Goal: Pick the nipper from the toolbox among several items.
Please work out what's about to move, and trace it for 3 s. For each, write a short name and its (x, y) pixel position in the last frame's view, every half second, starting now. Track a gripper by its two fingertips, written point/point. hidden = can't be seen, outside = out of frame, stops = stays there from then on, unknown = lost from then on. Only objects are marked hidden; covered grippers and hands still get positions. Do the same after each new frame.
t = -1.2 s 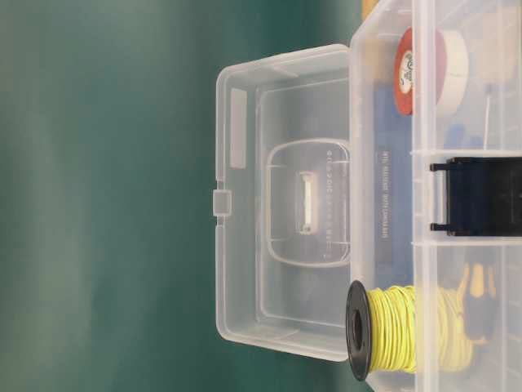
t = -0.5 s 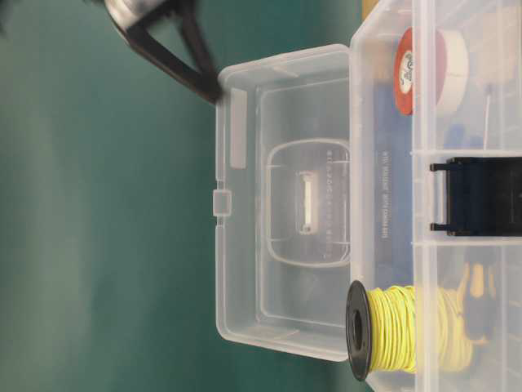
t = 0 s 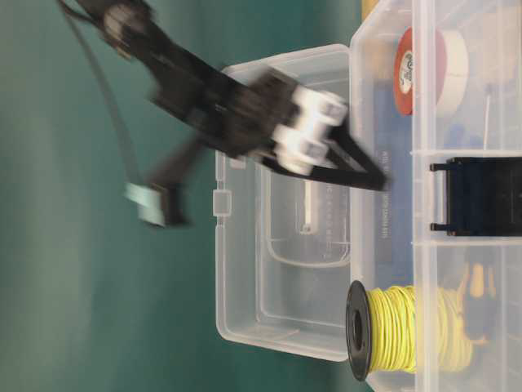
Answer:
blue-handled nipper: (467, 189) (460, 190) (452, 191) (301, 161) (353, 131) hidden hidden
black robot gripper: (385, 189)/(389, 182) (419, 192)/(418, 185) (453, 193)/(446, 188) (298, 170)/(292, 160) (346, 162)/(336, 145) outside outside

